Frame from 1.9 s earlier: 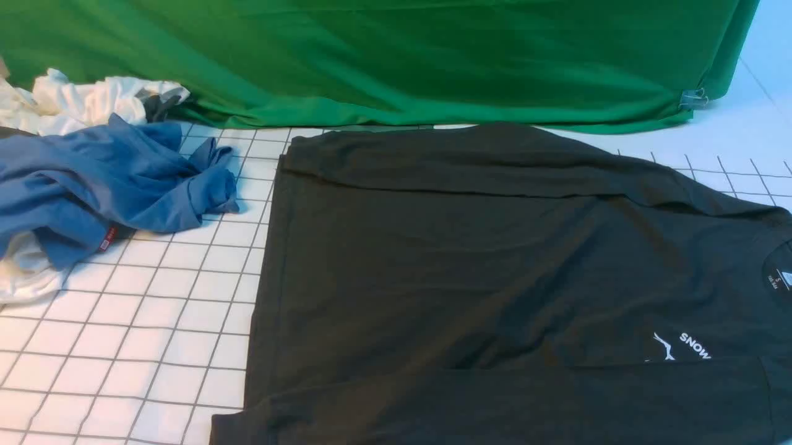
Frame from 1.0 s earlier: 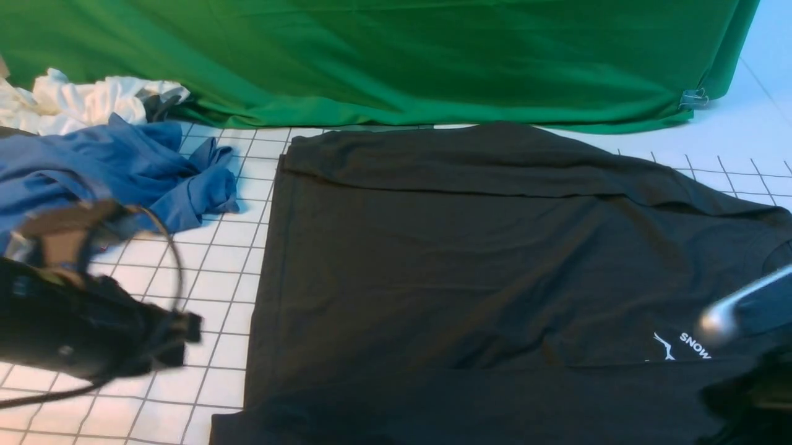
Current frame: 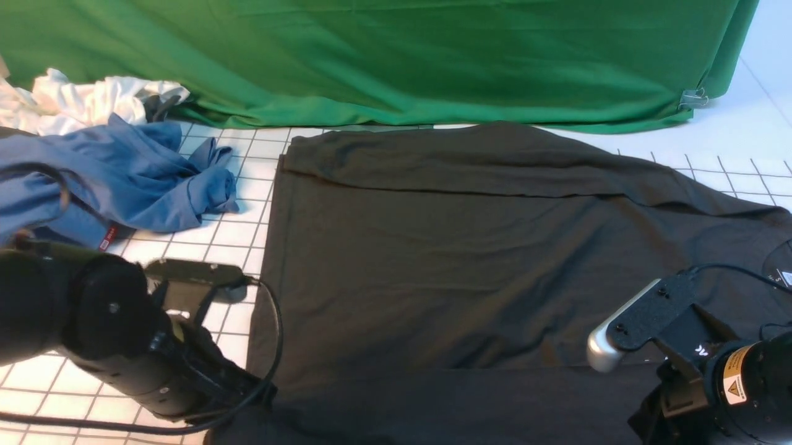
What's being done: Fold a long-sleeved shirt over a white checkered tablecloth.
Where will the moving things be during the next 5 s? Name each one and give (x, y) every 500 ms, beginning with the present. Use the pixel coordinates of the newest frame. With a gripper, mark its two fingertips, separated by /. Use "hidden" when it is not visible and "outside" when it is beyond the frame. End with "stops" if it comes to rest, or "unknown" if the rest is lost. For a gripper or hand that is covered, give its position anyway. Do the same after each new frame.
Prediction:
robot's left gripper: (230, 410)/(232, 410) (240, 231)/(241, 232) (292, 188)/(294, 189) (280, 133)/(315, 141) (287, 164)/(301, 167) (283, 96)/(285, 96) (275, 285)/(278, 285) (224, 334)/(267, 360) outside outside (308, 431)/(308, 431)
robot's right gripper: (603, 400)/(604, 399) (603, 385)/(604, 384) (631, 344)/(634, 342) (621, 316)/(626, 313) (615, 298)/(621, 294) (615, 298)/(622, 294) (615, 300)/(623, 295) (616, 314)/(625, 308) (630, 363)/(634, 359) (748, 398)/(749, 397) (754, 393)/(771, 354)

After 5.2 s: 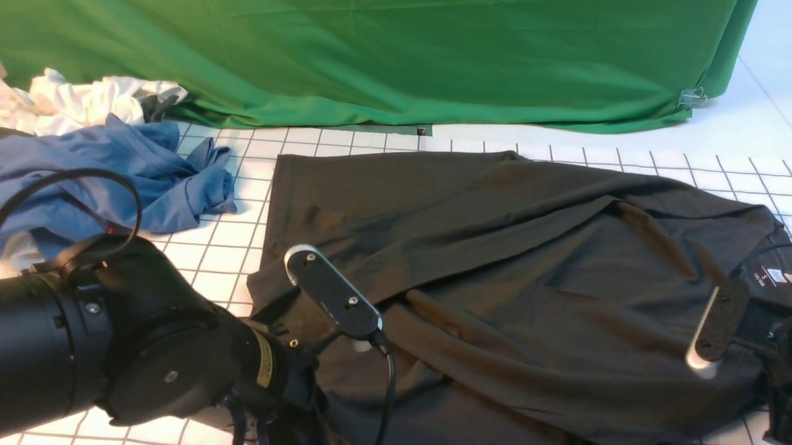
dark long-sleeved shirt: (510, 303) (510, 251) (507, 231) (505, 211) (505, 214) (505, 211) (501, 213) (450, 213) (443, 213) (498, 213) (481, 211)
robot's left gripper: (318, 423)/(318, 424) (287, 246)/(287, 246) (267, 109)/(268, 109) (257, 120)/(286, 124) (245, 116)/(273, 122) (301, 178)/(321, 181) (320, 261)/(339, 267) (212, 211)/(234, 217) (126, 77)/(159, 84) outside/(35, 255) (79, 327)/(111, 331)
robot's right gripper: (733, 382)/(744, 356) (745, 267)/(747, 265) (660, 154)/(662, 153) (649, 106)/(678, 90) (502, 168)/(502, 168) (559, 105)/(562, 105) (658, 210)/(663, 209) (738, 157)/(745, 157) (672, 231)/(716, 237) (755, 189)/(762, 189) (570, 37)/(577, 38)

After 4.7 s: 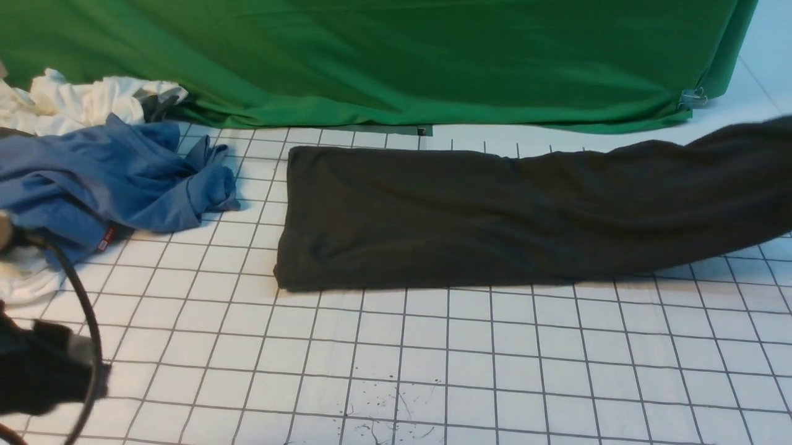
dark long-sleeved shirt: (535, 213) (445, 211) (421, 215) stops
robot's left gripper: (44, 340)/(79, 346) (83, 315)/(115, 318) (107, 319)/(107, 319) (66, 299)/(67, 299) outside outside outside outside outside outside outside/(0, 384)
robot's right gripper: outside (405, 67)/(412, 68) (287, 154)/(302, 154) (276, 174)/(283, 172) (402, 56)/(403, 55) (595, 131)/(597, 130) (660, 386)/(661, 384) outside outside stops

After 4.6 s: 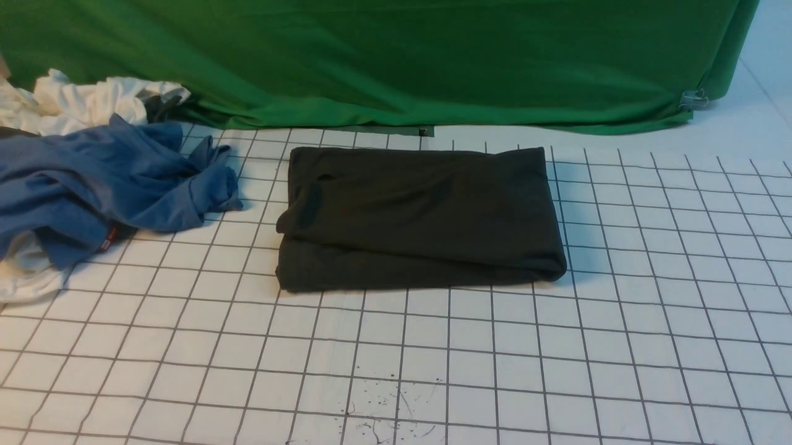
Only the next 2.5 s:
robot's left gripper: outside (15, 408)/(17, 408) stops

